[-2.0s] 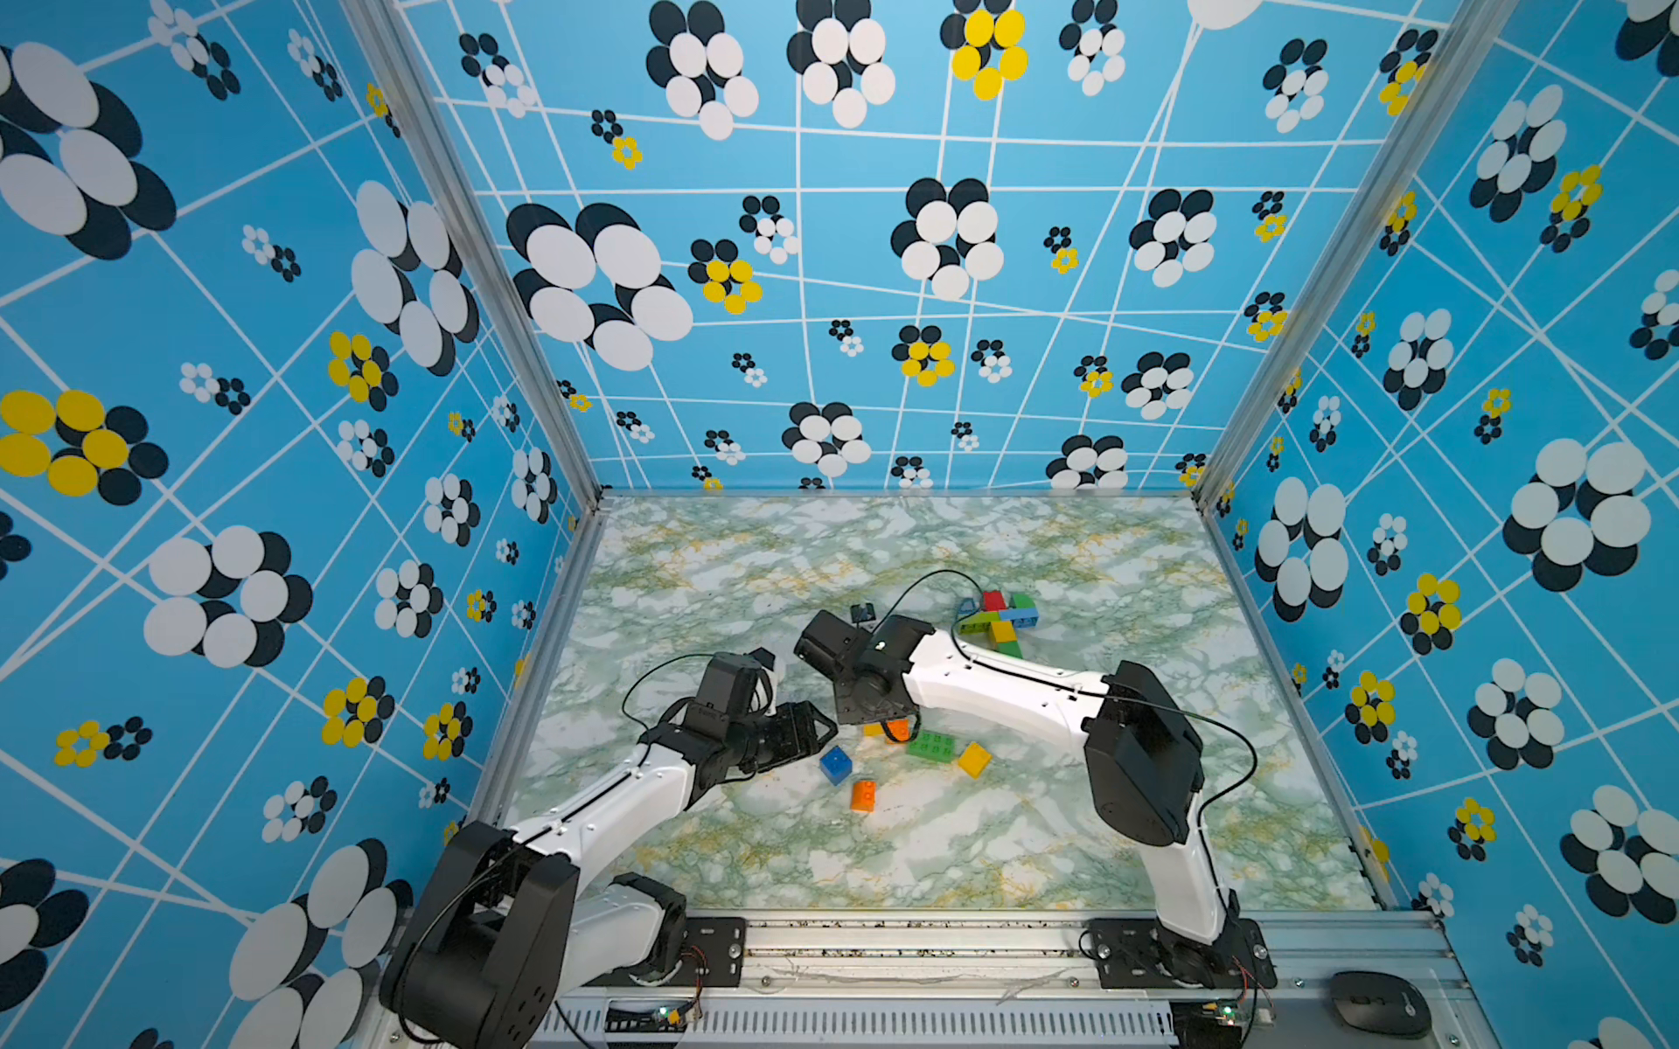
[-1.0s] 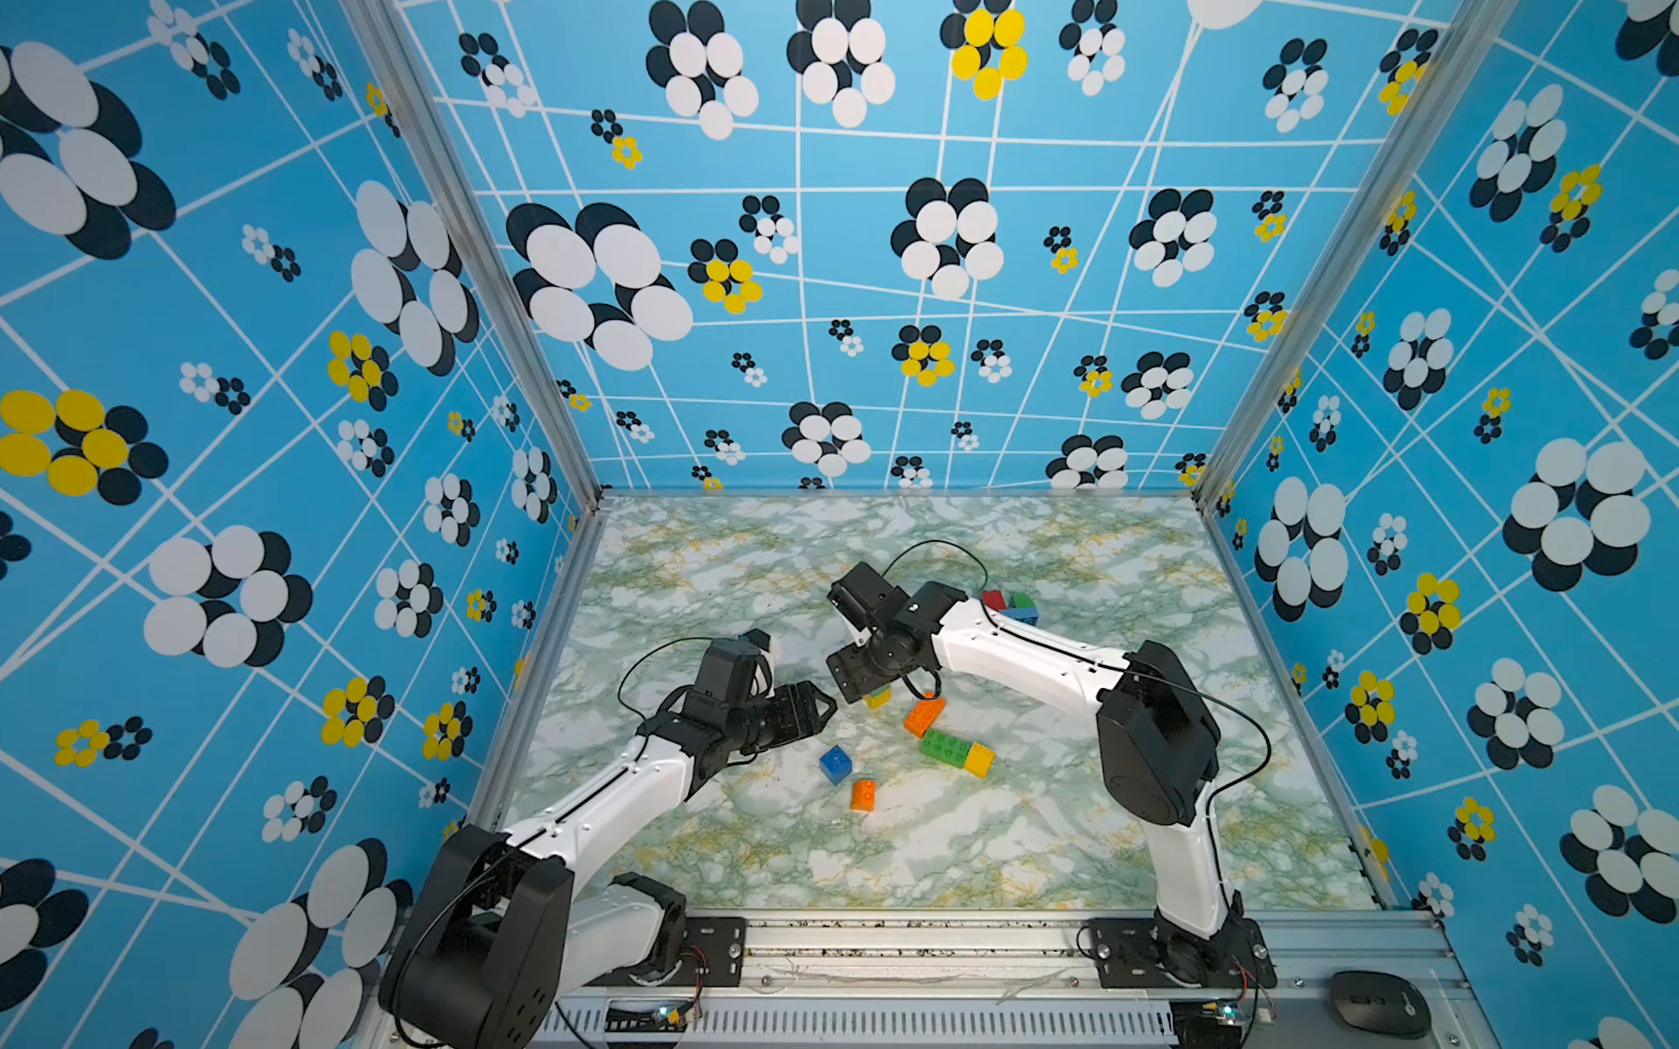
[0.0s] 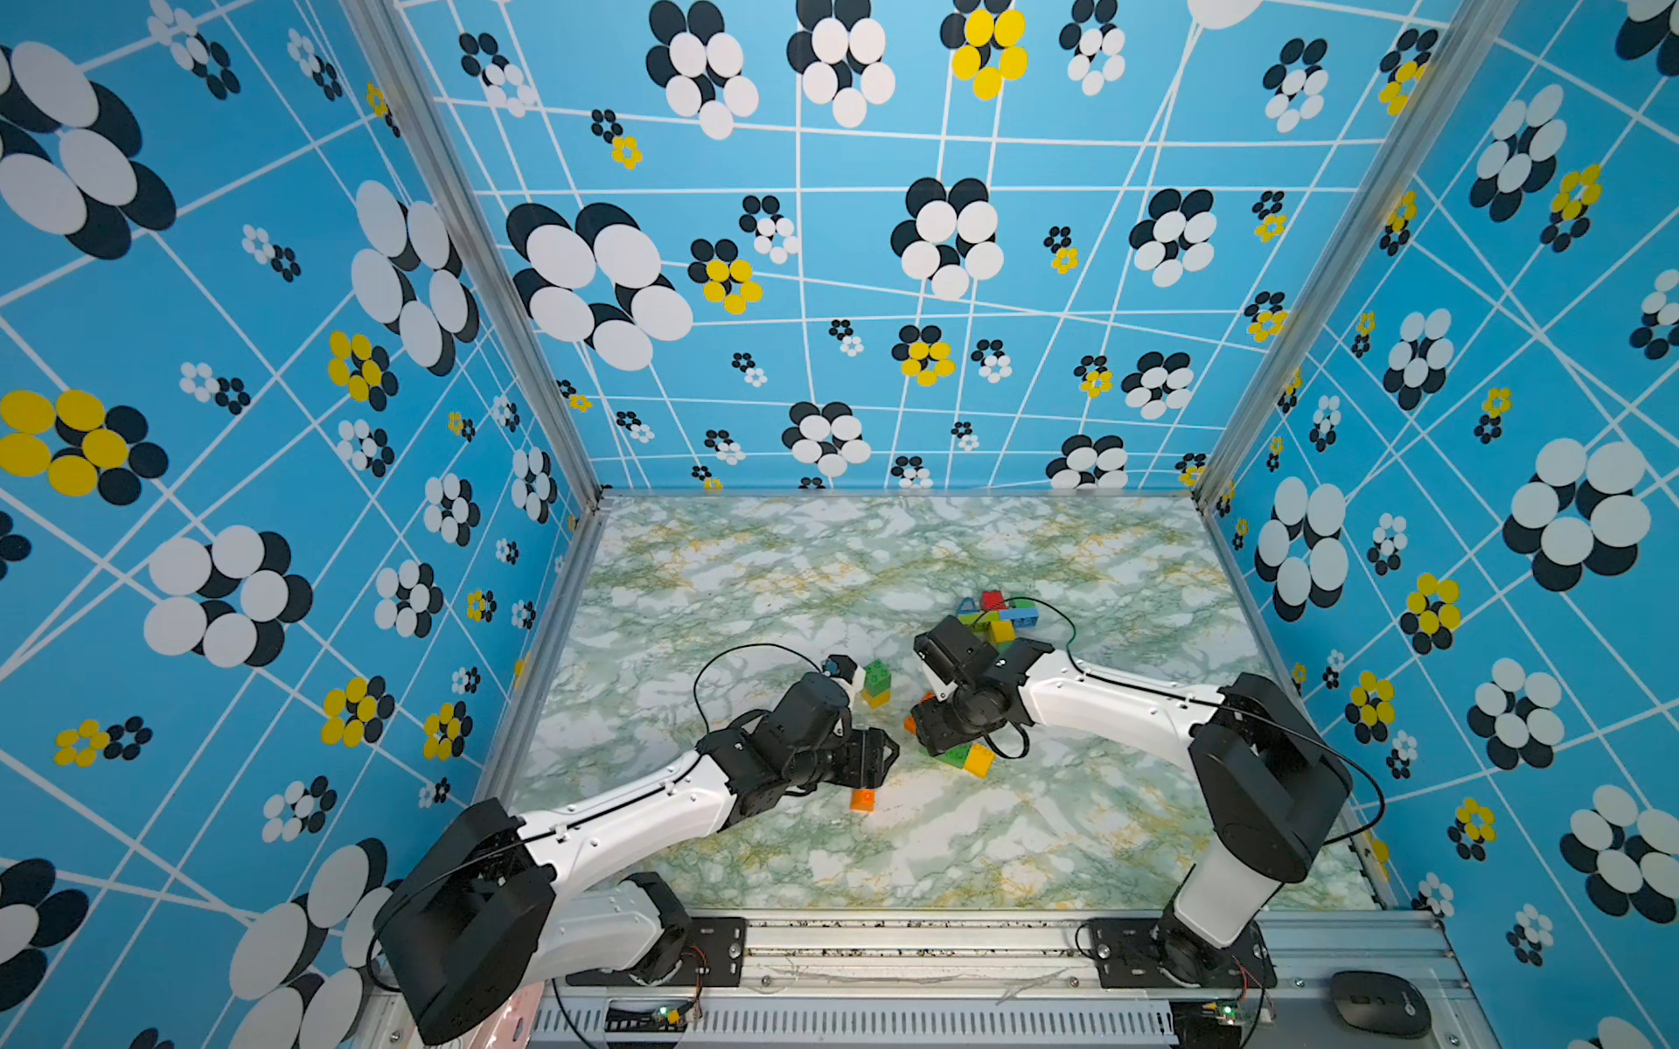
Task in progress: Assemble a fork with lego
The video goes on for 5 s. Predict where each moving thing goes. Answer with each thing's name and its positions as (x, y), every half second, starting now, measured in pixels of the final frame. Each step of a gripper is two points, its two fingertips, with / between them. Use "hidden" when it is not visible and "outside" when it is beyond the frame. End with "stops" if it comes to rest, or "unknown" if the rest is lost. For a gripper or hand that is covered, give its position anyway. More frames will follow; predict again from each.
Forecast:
robot's left gripper: (856, 745)/(897, 752) (851, 740)/(892, 745) (846, 735)/(886, 739) (832, 716)/(871, 713) (816, 682)/(847, 670) stops
robot's right gripper: (920, 738)/(958, 722) (934, 763)/(962, 747) (942, 770)/(963, 756) (940, 740)/(959, 731) (875, 647)/(894, 640) (860, 664)/(878, 655) stops

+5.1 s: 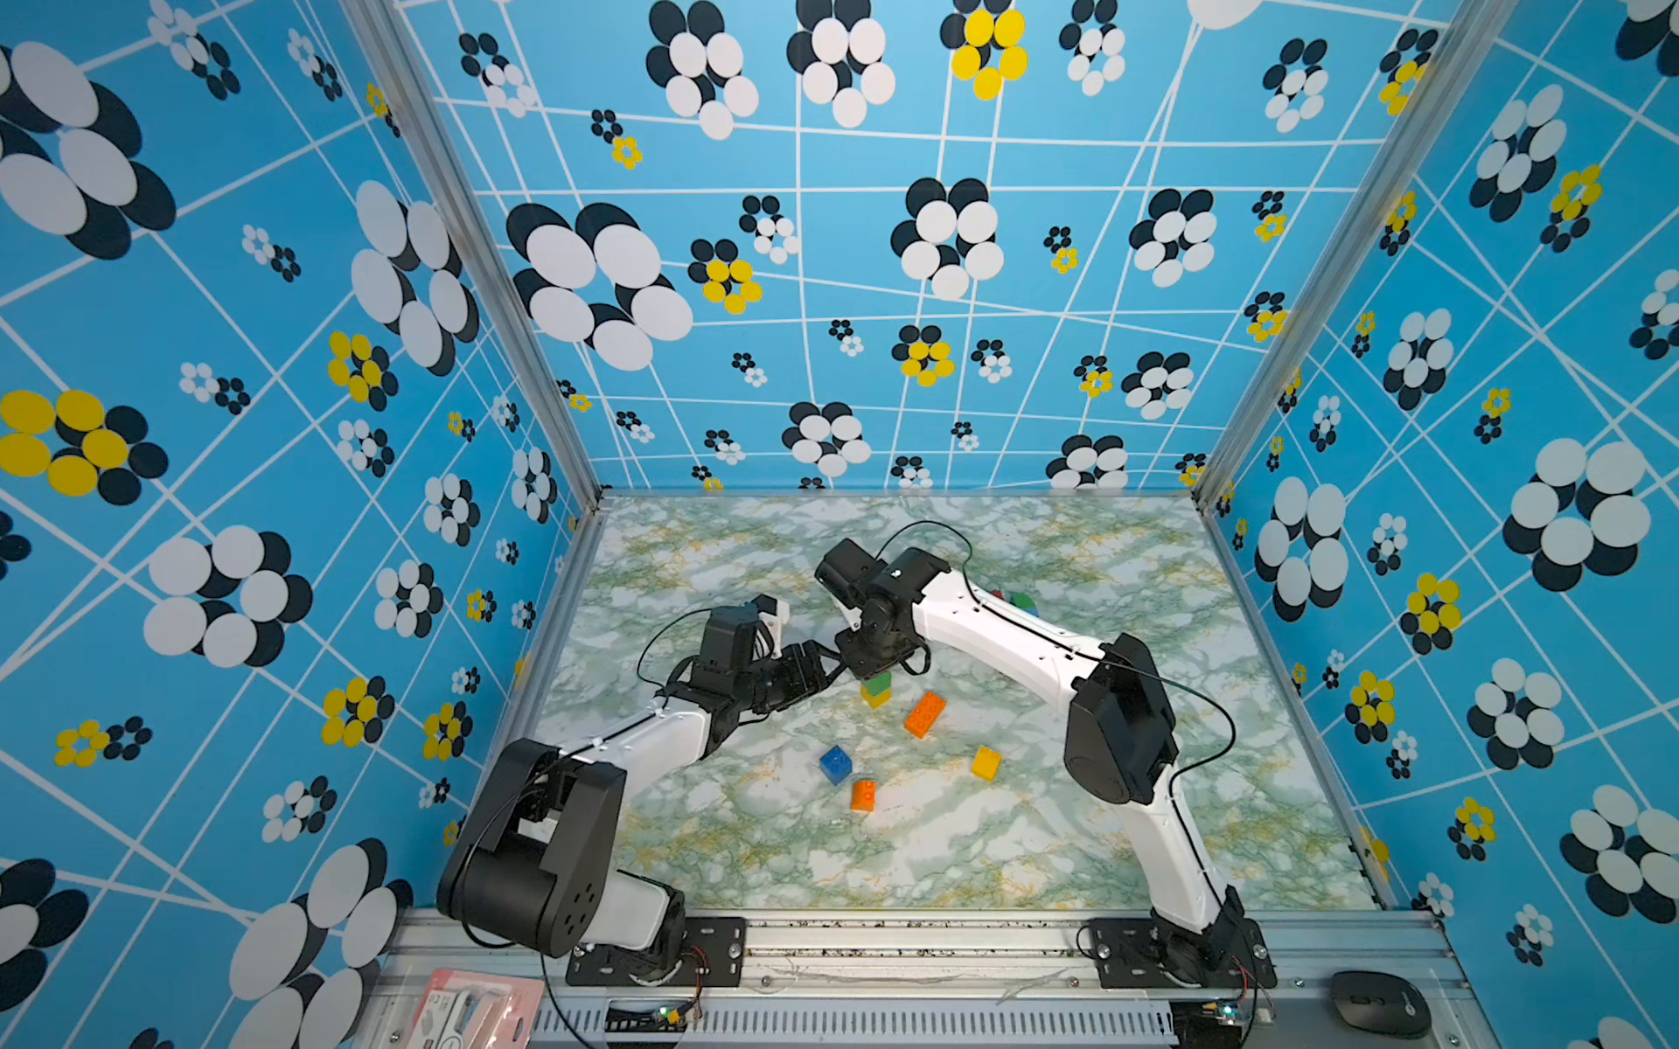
robot's left gripper: (819, 676)/(846, 662) (820, 676)/(847, 662) (819, 672)/(846, 658) (823, 672)/(854, 662) (852, 673)/(887, 672) (850, 673)/(886, 672) (846, 670)/(880, 667) (813, 675)/(837, 658) stops
robot's right gripper: (861, 669)/(879, 659) (860, 670)/(877, 660) (858, 669)/(875, 658) (879, 635)/(897, 629) (918, 658)/(937, 655) (919, 664)/(945, 660) (923, 666)/(941, 663) (864, 638)/(882, 631) (860, 661)/(876, 651) stops

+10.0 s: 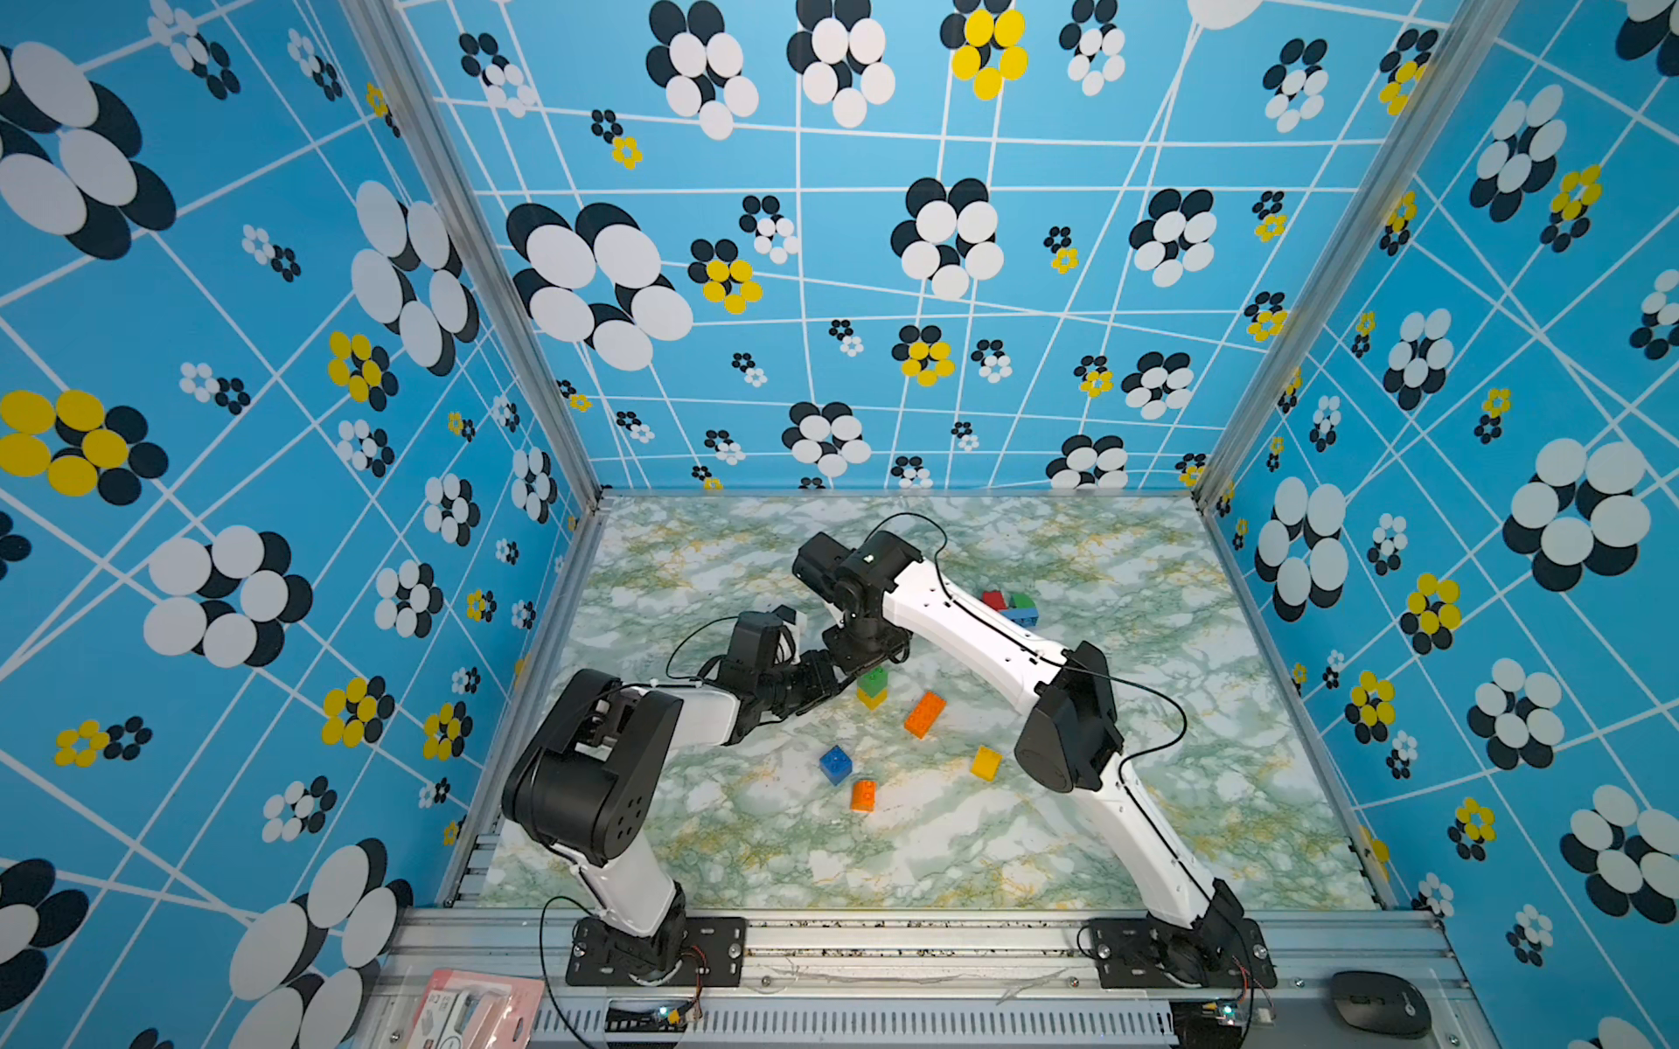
green, white and yellow lego stack: (874, 684) (874, 684) (874, 684) (901, 703) (910, 714) stops
robot's left gripper: (838, 685)/(858, 673) (838, 685)/(859, 673) (839, 683)/(860, 672) (870, 700)/(890, 691) (877, 710)/(898, 702) (866, 706)/(886, 698) (861, 692)/(881, 682) stops
robot's right gripper: (858, 673)/(874, 663) (859, 675)/(873, 661) (859, 673)/(875, 663) (888, 689)/(904, 678) (899, 698)/(914, 686) (899, 699)/(913, 685) (899, 700)/(913, 686) (898, 700)/(913, 687) (860, 679)/(902, 651) (942, 696)/(987, 696) (928, 706)/(961, 710)

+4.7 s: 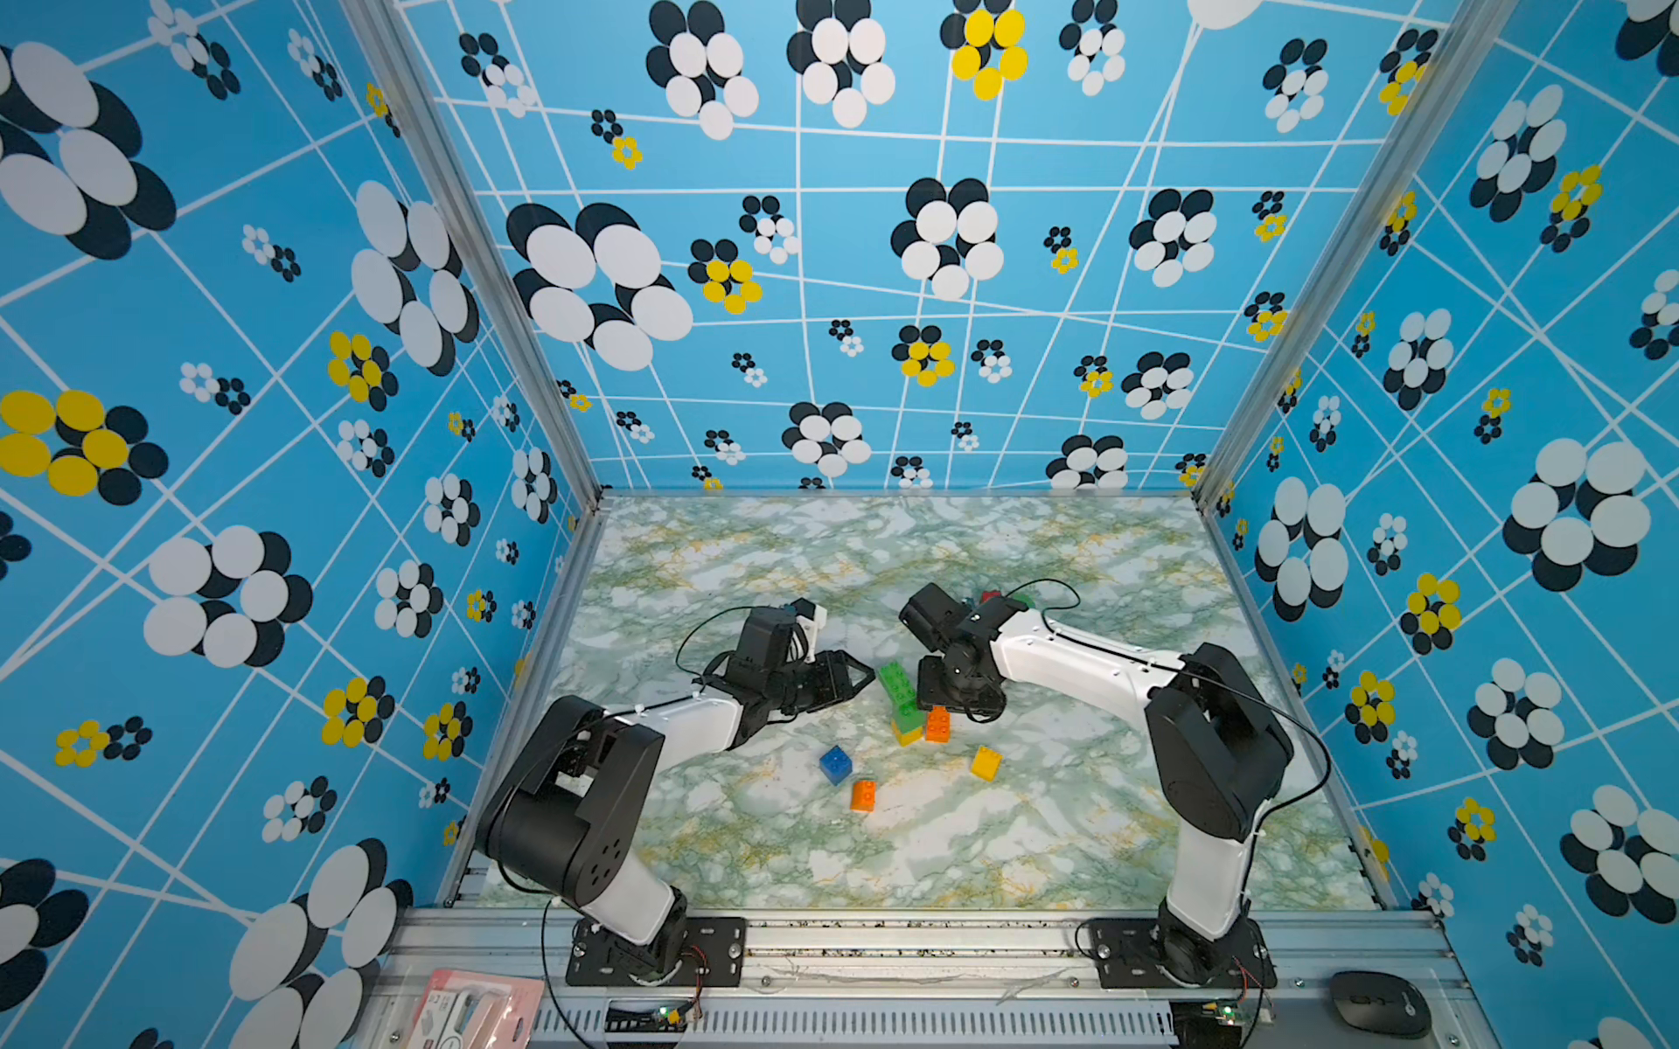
green, white and yellow lego stack: (908, 721) (902, 715) (896, 709) (895, 708) (897, 710) (903, 713) (910, 716) (915, 710) (900, 690) (884, 703) (879, 698)
robot's left gripper: (852, 683)/(874, 675) (850, 688)/(872, 680) (853, 699)/(877, 695) (852, 708)/(875, 705) (847, 712)/(871, 709) (847, 711)/(871, 708) (846, 710)/(870, 707) (813, 679)/(836, 672) (801, 645)/(822, 635) (805, 644)/(827, 634) (817, 653)/(839, 644)
robot's right gripper: (929, 701)/(972, 705) (931, 707)/(958, 710) (929, 672)/(965, 679) (887, 671)/(931, 680) (891, 679)/(925, 684) (892, 683)/(923, 686) (898, 689)/(920, 691) (906, 676)/(926, 674) (893, 680)/(910, 670) (877, 695)/(891, 683) (871, 695)/(885, 681)

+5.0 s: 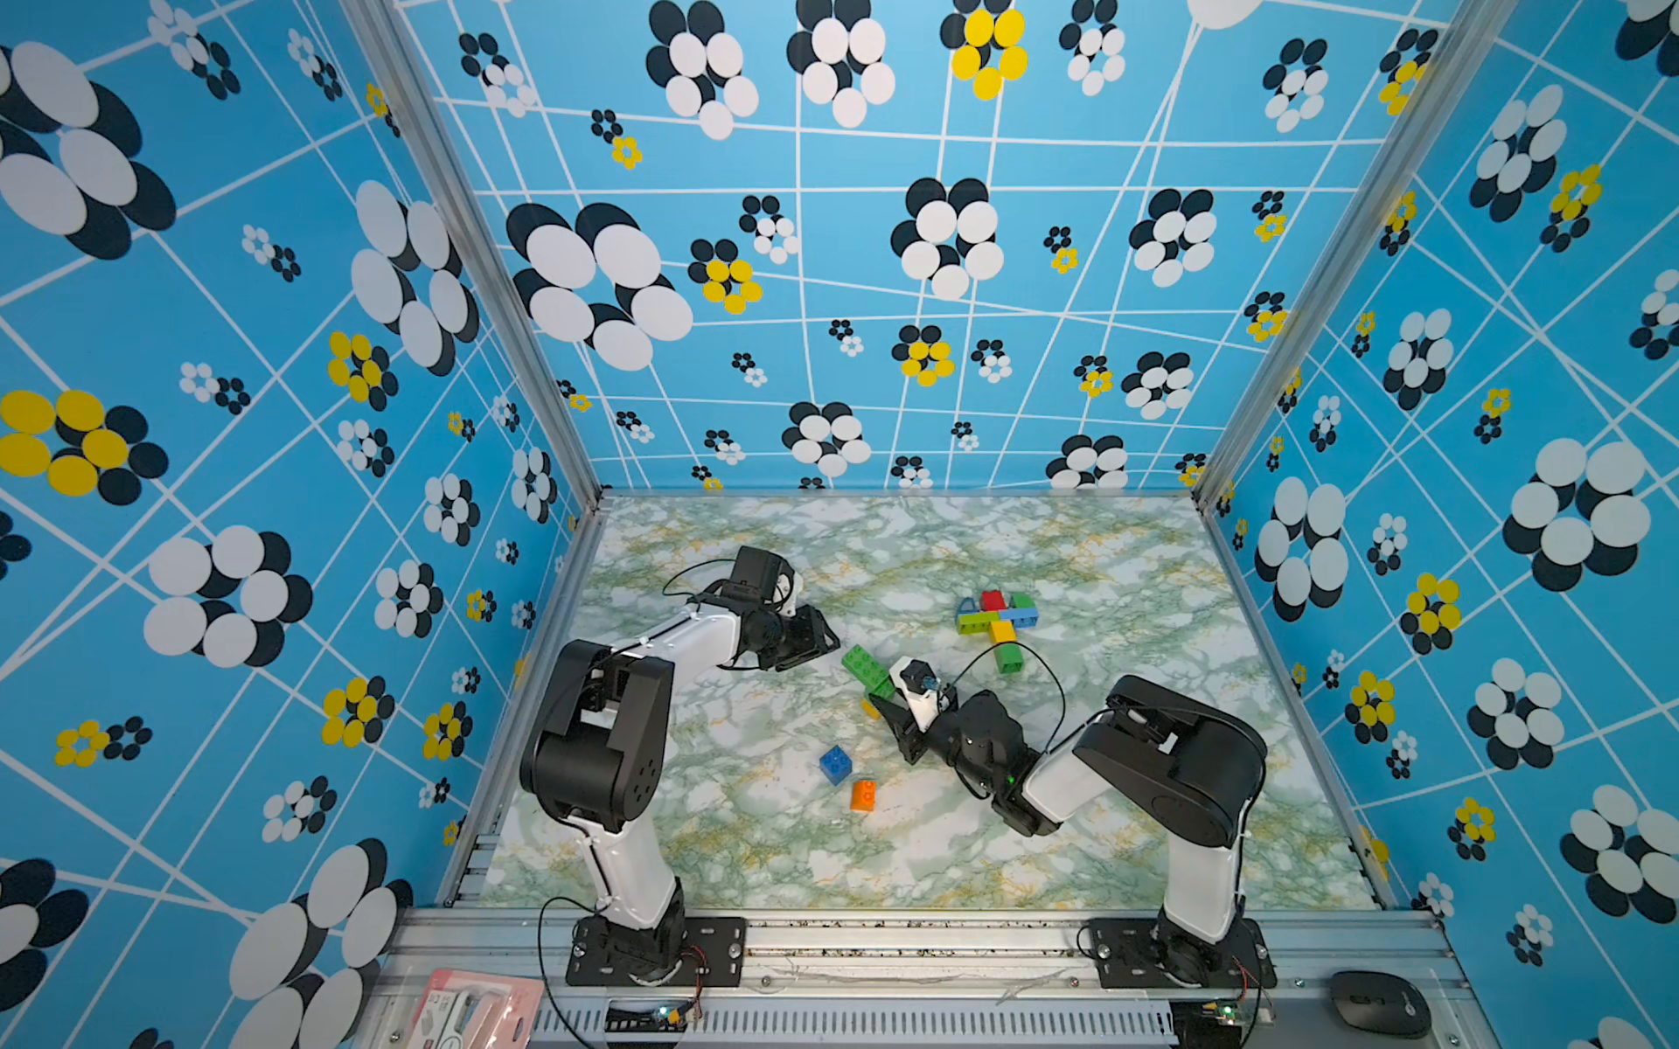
robot's left gripper: (817, 653)/(839, 644) (832, 666)/(855, 658) (832, 666)/(855, 658) (816, 665)/(839, 656) (797, 675)/(823, 667) stops
robot's right gripper: (871, 695)/(885, 681) (868, 707)/(886, 687) (856, 712)/(895, 668) (888, 646)/(952, 621) (945, 677)/(993, 680) (932, 705)/(966, 710) (928, 708)/(958, 713) (927, 706)/(953, 709) (928, 704)/(953, 706) (931, 703)/(952, 704) (941, 671)/(961, 670)

